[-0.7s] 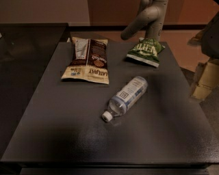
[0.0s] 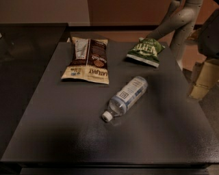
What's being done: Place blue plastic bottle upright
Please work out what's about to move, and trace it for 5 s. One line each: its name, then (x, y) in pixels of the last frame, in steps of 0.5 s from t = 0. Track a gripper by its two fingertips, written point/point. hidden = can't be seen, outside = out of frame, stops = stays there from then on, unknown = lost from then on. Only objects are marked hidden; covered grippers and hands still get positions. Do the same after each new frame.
clear plastic bottle with blue label: (127, 97) (127, 97) (127, 97) (127, 97) (127, 97) (127, 97) (127, 97) (127, 97) (128, 94) (130, 90) (131, 85)
robot gripper with tan fingers: (192, 100)/(185, 41) (178, 102)/(164, 44) (164, 104)/(142, 47) (156, 110)/(128, 57) (149, 116)/(113, 67) (144, 121)/(103, 76) (140, 121)/(101, 84) (132, 116)/(105, 93) (127, 109)/(111, 93) (127, 103)/(112, 87) (127, 96)/(115, 79)

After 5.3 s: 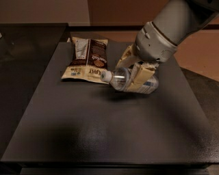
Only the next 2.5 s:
clear plastic bottle with blue label: (132, 81) (131, 78) (129, 79) (128, 80) (127, 81) (128, 82)
robot gripper with tan fingers: (127, 91)/(116, 74) (125, 86)/(118, 68) (122, 84)/(119, 66) (122, 84)/(120, 66) (123, 83)/(123, 66) (125, 84)/(125, 67)

